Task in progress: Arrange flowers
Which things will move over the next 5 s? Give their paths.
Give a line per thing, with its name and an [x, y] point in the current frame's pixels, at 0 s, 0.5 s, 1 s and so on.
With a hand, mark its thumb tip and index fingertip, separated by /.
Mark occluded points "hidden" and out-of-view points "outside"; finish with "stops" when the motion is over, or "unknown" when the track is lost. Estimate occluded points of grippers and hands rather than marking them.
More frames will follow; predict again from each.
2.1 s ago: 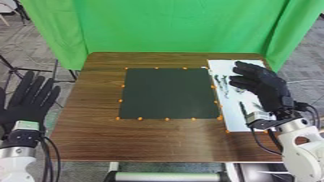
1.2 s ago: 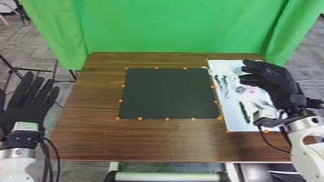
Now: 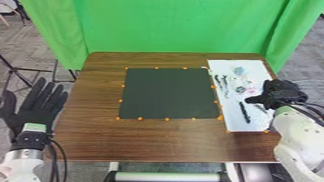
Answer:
dark green leafy stem: [245, 112] [245, 112] [245, 112] [241, 111] [239, 112] [239, 112] [239, 113] [239, 113] [238, 114] [239, 115] [241, 115]
left hand: [7, 91]/[43, 78] [10, 93]/[45, 80] [15, 92]/[47, 80] [17, 92]/[49, 81] [19, 92]/[51, 81] [20, 92]/[52, 81] [21, 93]/[52, 82] [23, 95]/[53, 83] [25, 95]/[56, 84] [30, 94]/[60, 83] [32, 93]/[62, 83]
right hand: [245, 100]/[264, 86] [240, 114]/[254, 97] [237, 119]/[247, 103] [240, 118]/[241, 105] [237, 112]/[241, 99] [234, 110]/[241, 99] [233, 113]/[238, 103] [231, 116]/[236, 107] [232, 117]/[234, 109] [233, 118]/[235, 110] [239, 121]/[235, 112]

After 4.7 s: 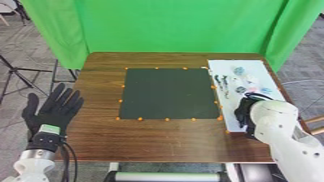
dark green leafy stem: [241, 116] [241, 115] [231, 111] [214, 105] [172, 99] [152, 105] [148, 106] [145, 107] stops
left hand: [31, 93]/[62, 83] [32, 93]/[62, 83] [31, 95]/[61, 85] [30, 95]/[60, 85] [30, 92]/[60, 83] [38, 90]/[66, 83] [43, 89]/[70, 82] [47, 88]/[73, 82] [46, 89]/[72, 82] [44, 90]/[70, 83] [32, 98]/[60, 88]
right hand: [239, 121]/[236, 112] [239, 121]/[234, 113] [228, 115]/[225, 108] [210, 108]/[209, 102] [170, 103]/[169, 96] [152, 110]/[150, 101] [149, 111]/[147, 102] [145, 111]/[144, 102] [143, 110]/[146, 99] [142, 109]/[150, 95] [193, 70]/[198, 63]

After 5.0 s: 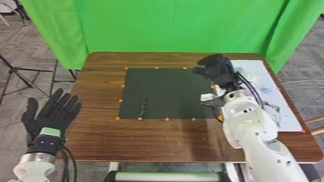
branched green sprig: [268, 111] [268, 111] [268, 111] [265, 114] [263, 113] [255, 103] [218, 100] [185, 99] [180, 107] [179, 108] [182, 105]
left hand: [32, 98]/[60, 88] [27, 99]/[57, 89] [27, 99]/[54, 88] [26, 99]/[54, 90] [25, 100]/[54, 92] [27, 99]/[56, 91] [32, 99]/[60, 91] [37, 99]/[65, 91] stops
right hand: [193, 70]/[198, 63] [254, 87]/[274, 76] [272, 115]/[292, 105] [270, 119]/[281, 111] [268, 119]/[272, 114] [262, 107]/[268, 103] [224, 102]/[229, 96] [191, 101]/[196, 93] [182, 103]/[192, 97] [189, 107]/[192, 97] [189, 108]/[188, 97]

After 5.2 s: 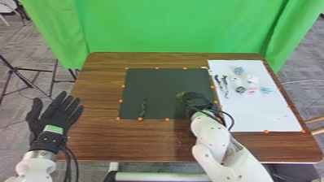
branched green sprig: [184, 103] [167, 104] [167, 103] stops
forked dark green stem: [222, 85] [222, 85] [222, 85] [222, 85] [222, 85] [222, 85] [222, 85] [222, 85] [222, 84] [218, 81] [198, 90]
left hand: [37, 99]/[64, 92] [46, 97]/[71, 92] [46, 97]/[72, 92] [47, 96]/[72, 92] [47, 96]/[72, 91] [46, 96]/[72, 91] [46, 96]/[71, 90] [47, 96]/[73, 90] [49, 96]/[75, 90] [52, 94]/[80, 88] [55, 90]/[82, 85]
right hand: [186, 107]/[184, 97] [169, 109]/[169, 98] [166, 108]/[172, 94] [164, 108]/[175, 91] [174, 103]/[186, 87] [191, 96]/[202, 82] [209, 88]/[218, 78] [215, 87]/[220, 77] [217, 87]/[220, 78] [216, 85]/[221, 79] [193, 93]/[198, 87]

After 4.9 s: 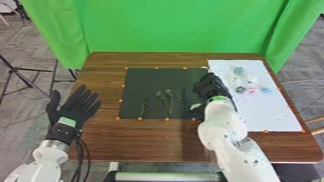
forked dark green stem: [199, 87] [194, 103] [192, 104] stops
left hand: [56, 91]/[83, 85] [50, 86]/[77, 81] [49, 88]/[75, 82] [46, 89]/[73, 83] [44, 90]/[70, 83] [43, 87]/[70, 79] [43, 83]/[70, 74] [42, 82]/[70, 73] [42, 81]/[71, 72] [51, 80]/[78, 73] [56, 80]/[81, 73]
right hand: [194, 90]/[199, 84] [192, 107]/[196, 101] [192, 107]/[198, 99] [210, 99]/[216, 88] [228, 90]/[234, 77] [231, 93]/[236, 81] [235, 95]/[238, 85] [237, 96]/[239, 86] [215, 83]/[214, 76] [164, 88]/[163, 80] [133, 91]/[132, 83]

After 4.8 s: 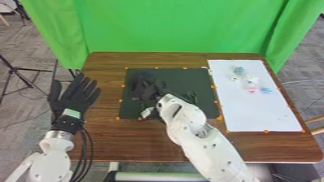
pink flower head: [252, 90] [252, 90] [252, 90] [252, 90] [252, 90] [252, 90] hidden hidden hidden hidden [183, 75]
left hand: [57, 80]/[82, 73] [55, 79]/[80, 72] [54, 78]/[79, 72] [53, 77]/[78, 71] [50, 79]/[76, 72] [40, 82]/[68, 74] [36, 84]/[63, 75] [36, 85]/[63, 76] [37, 86]/[64, 77] [38, 87]/[65, 78] [46, 86]/[71, 78]
right hand: [134, 90]/[133, 82] [132, 92]/[131, 84] [131, 94]/[130, 87] [132, 96]/[131, 88] [145, 93]/[149, 79] [193, 76]/[200, 64] [239, 76]/[250, 65] [241, 82]/[250, 72] [243, 88]/[250, 79] [235, 89]/[240, 81] [184, 78]/[184, 70]

